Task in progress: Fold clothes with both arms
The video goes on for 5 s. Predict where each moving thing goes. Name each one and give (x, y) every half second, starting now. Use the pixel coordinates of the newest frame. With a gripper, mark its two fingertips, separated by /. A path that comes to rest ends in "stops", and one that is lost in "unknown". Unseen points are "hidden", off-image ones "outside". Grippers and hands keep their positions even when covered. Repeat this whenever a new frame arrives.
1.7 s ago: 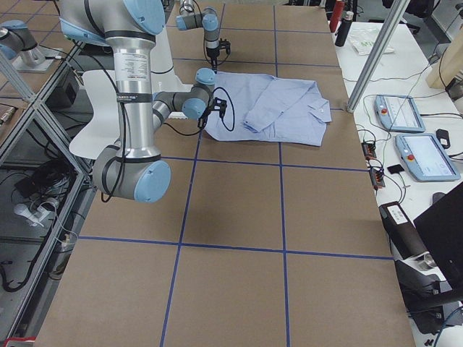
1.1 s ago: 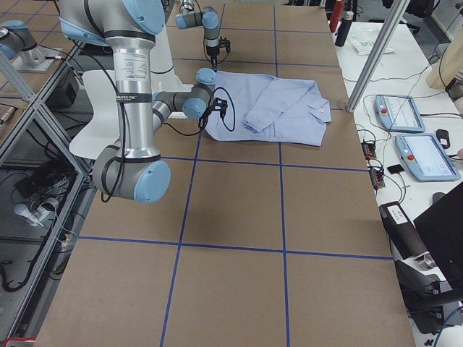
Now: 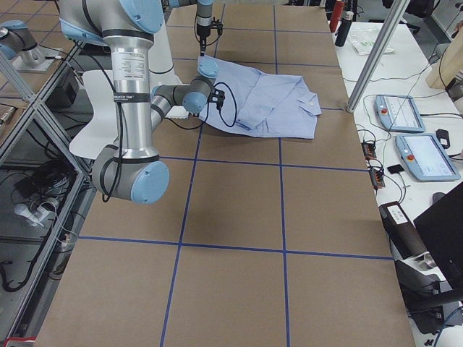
light blue shirt: (258, 100) (262, 101) (267, 102) (271, 102) (271, 101) (275, 101) (277, 101) (278, 101) stops
robot's left gripper: (199, 55)/(199, 55) (202, 54)/(202, 54) (225, 51)/(225, 51) (239, 46)/(239, 46) (247, 49)/(247, 49) (260, 46)/(260, 46) (272, 47)/(273, 47) (278, 54)/(278, 54) (282, 56)/(283, 56) (287, 55)/(287, 55) (288, 57)/(288, 57)
robot's right gripper: (193, 111)/(193, 112) (205, 109)/(205, 109) (222, 110)/(222, 110) (235, 111)/(235, 111) (252, 109)/(252, 110) (264, 111)/(264, 111) (276, 109)/(276, 110) (290, 112)/(290, 112) (297, 111)/(297, 112) (301, 113)/(301, 114) (304, 118)/(304, 119)

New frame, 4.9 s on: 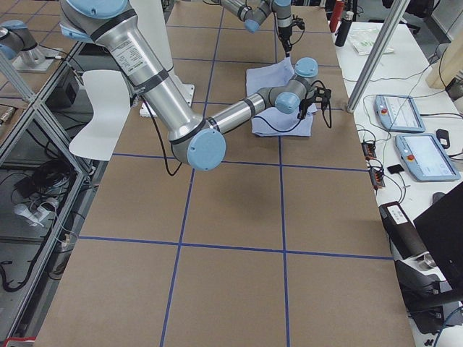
light blue shirt: (281, 101) (281, 101) (281, 102) (281, 103) (281, 104) (281, 105) (281, 105) (281, 105) (281, 105) (277, 108) (270, 113)
robot's left gripper: (288, 57)/(288, 57) (289, 57)/(289, 57) (290, 57)/(290, 57) (289, 54)/(291, 58) (291, 47)/(295, 53) (291, 43)/(296, 49) (290, 42)/(295, 48) (290, 41)/(295, 47) stops
robot's right gripper: (304, 118)/(303, 118) (305, 117)/(305, 118) (305, 116)/(305, 116) (306, 116)/(304, 121) (307, 109)/(302, 124) (285, 107)/(281, 122) (262, 117)/(258, 132) (254, 124)/(250, 138) (253, 128)/(251, 136) (251, 132)/(251, 133) (237, 132)/(237, 132)

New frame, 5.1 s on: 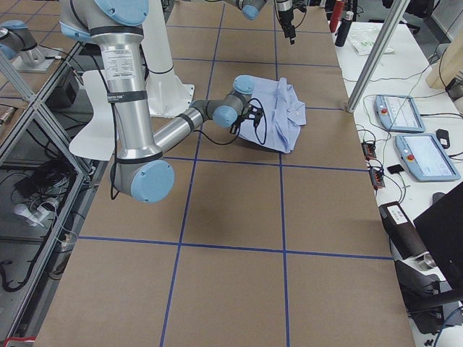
light blue shirt: (269, 114) (240, 125) (225, 131) (221, 132) stops
robot's left gripper: (288, 38)/(293, 44) (287, 38)/(292, 44) (283, 41)/(288, 47) (271, 51)/(275, 57) (243, 70)/(246, 76) (229, 82)/(234, 88) (230, 85)/(234, 91) (229, 87)/(234, 93) (229, 89)/(233, 94) (230, 92)/(231, 94) (230, 90)/(231, 90)
robot's right gripper: (232, 132)/(232, 133) (193, 134)/(193, 134) (168, 127)/(168, 128) (193, 116)/(185, 126) (234, 103)/(225, 119) (248, 98)/(242, 115) (251, 97)/(247, 114) stops

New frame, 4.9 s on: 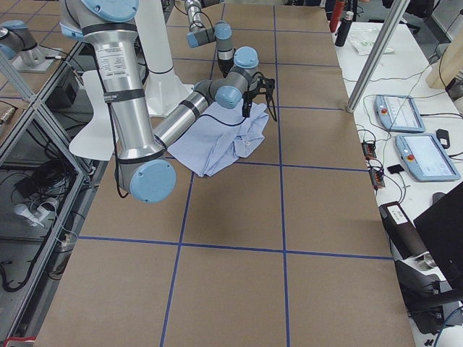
light blue shirt: (216, 133) (229, 126) (243, 118) (251, 115) (256, 113) (258, 113) (260, 113) stops
robot's left gripper: (230, 90)/(230, 90) (243, 85)/(243, 85) (269, 81)/(269, 81) (288, 85)/(288, 86) (298, 88)/(298, 88) (301, 89)/(301, 89) (302, 90)/(303, 90) (306, 90)/(306, 90) (311, 83)/(313, 84) (300, 68)/(303, 71) (280, 50)/(284, 55)
robot's right gripper: (251, 99)/(248, 116) (252, 99)/(248, 117) (254, 101)/(250, 118) (254, 102)/(250, 119) (254, 102)/(250, 119) (255, 103)/(251, 119) (255, 102)/(251, 119) (256, 101)/(253, 118) (257, 100)/(254, 116) (260, 92)/(259, 108) (258, 100)/(260, 114)

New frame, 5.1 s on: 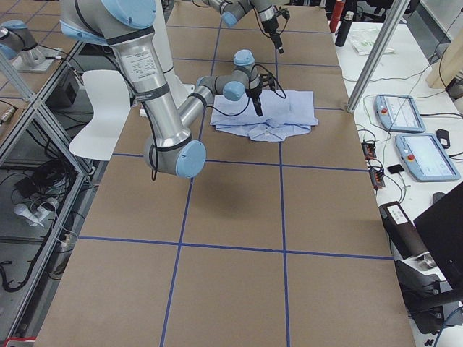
robot's right gripper: (258, 102)/(261, 115) (258, 108)/(262, 119) (255, 114)/(260, 124) (253, 115)/(258, 125) (255, 118)/(261, 127) (259, 120)/(265, 130) (263, 126)/(269, 136) (256, 134)/(262, 145) (255, 130)/(262, 141) (264, 124)/(271, 135) (270, 131)/(277, 142)

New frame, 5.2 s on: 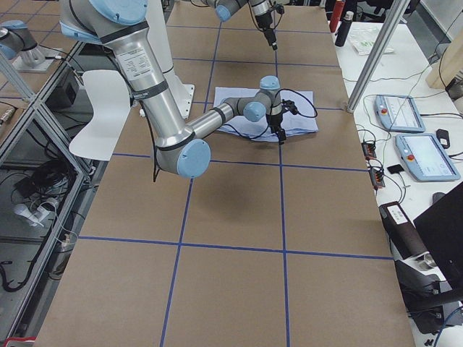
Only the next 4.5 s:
robot's left gripper: (272, 46)/(276, 50) (272, 46)/(275, 50) (254, 54)/(258, 57) (232, 71)/(237, 72) (222, 83)/(226, 87) (218, 89)/(222, 93) stops
robot's right gripper: (274, 133)/(282, 144) (276, 132)/(284, 144) (267, 118)/(271, 132) (258, 109)/(260, 125) (256, 105)/(256, 121) (255, 105)/(256, 121) (255, 105)/(256, 121) (255, 105)/(255, 121) (249, 102)/(246, 118) (235, 105)/(229, 119)

